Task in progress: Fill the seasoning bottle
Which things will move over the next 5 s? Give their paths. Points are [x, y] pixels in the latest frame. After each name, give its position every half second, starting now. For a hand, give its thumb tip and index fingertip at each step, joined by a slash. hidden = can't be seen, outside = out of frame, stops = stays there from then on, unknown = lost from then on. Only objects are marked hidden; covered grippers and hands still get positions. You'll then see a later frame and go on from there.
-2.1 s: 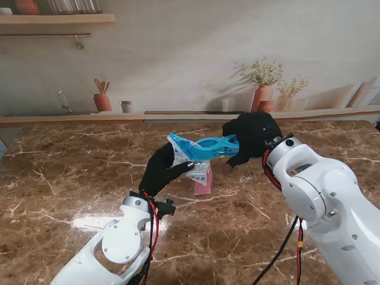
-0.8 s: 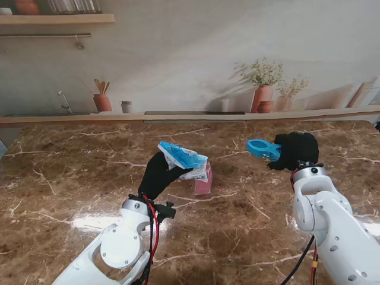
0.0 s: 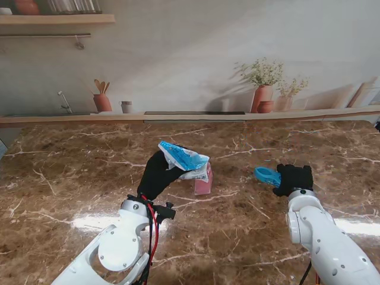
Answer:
blue and white seasoning bag: [186, 163] [187, 164] [189, 165] [192, 166] [192, 167] [195, 169] [198, 171] [202, 173] [205, 174] [204, 169] [202, 169]
left hand: [189, 170]/[185, 149] [190, 171]/[186, 150] [191, 172]/[188, 151] [194, 173]/[192, 151] [196, 173]/[193, 153] [199, 175]/[195, 154] [203, 175]/[197, 155] [207, 175]/[198, 155] [209, 175]/[199, 156] [205, 173]/[196, 160] [204, 175]/[194, 162]
right hand: [274, 191]/[278, 169] [259, 180]/[269, 150] [241, 172]/[252, 137] [218, 171]/[221, 135] [212, 167]/[213, 135] [203, 175]/[201, 147] [206, 173]/[201, 149] [209, 170]/[201, 151] [211, 167]/[201, 152] [210, 162]/[200, 148] [209, 161]/[200, 148]

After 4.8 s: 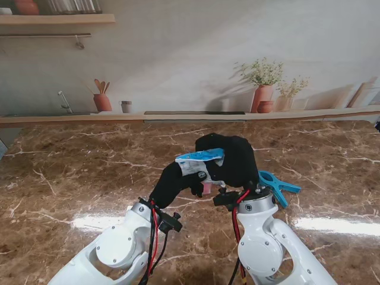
blue and white seasoning bag: [202, 168] [202, 170] [195, 164] [187, 158] [179, 154] [176, 150] [179, 151] [183, 155] [186, 152] [189, 151] [190, 150]
left hand: [204, 175]/[195, 162] [204, 175]/[194, 162] [193, 171]/[183, 157] [181, 168]/[173, 153] [172, 161]/[166, 145] [168, 155]/[163, 138] [172, 155]/[168, 139] [174, 156]/[174, 139] [177, 151]/[179, 135] [178, 148]/[183, 133] [179, 146]/[186, 132]
right hand: [207, 162]/[197, 148] [212, 160]/[204, 148] [219, 152]/[214, 139] [226, 143]/[224, 131] [229, 163]/[232, 146] [233, 174]/[238, 158] [233, 176]/[239, 161] [234, 176]/[240, 161] [236, 176]/[241, 161] stops

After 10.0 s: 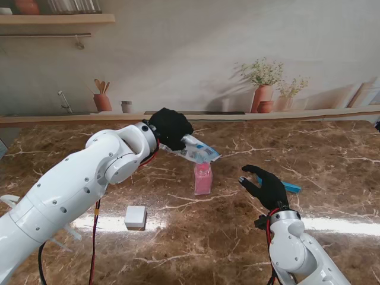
blue and white seasoning bag: [192, 149] [191, 149] [187, 150] [186, 148] [183, 144] [192, 150] [195, 161] [198, 173] [199, 185] [192, 213] [185, 233]
left hand: [184, 146]/[192, 132] [183, 147]/[191, 131] [181, 148]/[187, 132] [180, 148]/[182, 132] [176, 145]/[171, 129] [187, 156]/[176, 142] [192, 168]/[180, 154] [197, 180]/[184, 165] [193, 185]/[192, 172] [189, 206]/[193, 196] [184, 222]/[186, 211]
right hand: [240, 179]/[242, 168] [239, 180]/[242, 169] [237, 180]/[240, 169] [233, 180]/[236, 169] [230, 178]/[233, 165] [213, 160]/[223, 140] [210, 162]/[215, 146] [208, 164]/[206, 152] [205, 176]/[202, 165] [200, 205]/[196, 193] [193, 223]/[189, 211]

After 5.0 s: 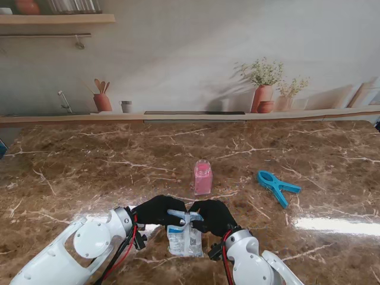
blue and white seasoning bag: [185, 233] [186, 234] [188, 230] [189, 229] [189, 229] [190, 231] [191, 233] [192, 234] [193, 232] [187, 226] [186, 222]
right hand: [193, 223]/[189, 211] [195, 222]/[192, 208] [195, 217]/[191, 205] [200, 218]/[192, 208] [194, 214]/[192, 206] [195, 213]/[196, 204] [194, 219]/[196, 211] [195, 224]/[196, 215] [196, 225]/[197, 215] [193, 221]/[191, 211] [193, 218]/[191, 208]

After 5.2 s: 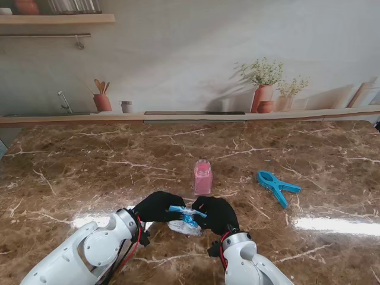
blue and white seasoning bag: [186, 221] [185, 227] [185, 229] [186, 231] [186, 232] [184, 230] [183, 230] [183, 230] [183, 230] [182, 229] [182, 227]
blue plastic clip: [277, 186] [277, 186] [277, 186] [277, 186] [277, 186] [277, 186] [276, 186] [275, 186] [271, 185] [262, 182] [259, 172]
left hand: [182, 216]/[185, 208] [182, 220]/[185, 211] [181, 220]/[183, 211] [180, 220]/[182, 211] [178, 220]/[180, 211] [176, 219]/[178, 210] [174, 219]/[177, 210] [174, 219]/[177, 211] [174, 220]/[176, 210] [175, 217]/[176, 206] [175, 206]/[176, 193]
right hand: [194, 217]/[192, 207] [192, 222]/[191, 211] [193, 222]/[191, 211] [193, 222]/[192, 211] [198, 221]/[198, 208] [225, 211]/[229, 195] [261, 200]/[268, 182] [269, 202]/[276, 185] [273, 203]/[278, 186] [269, 201]/[272, 184] [268, 195]/[270, 177]

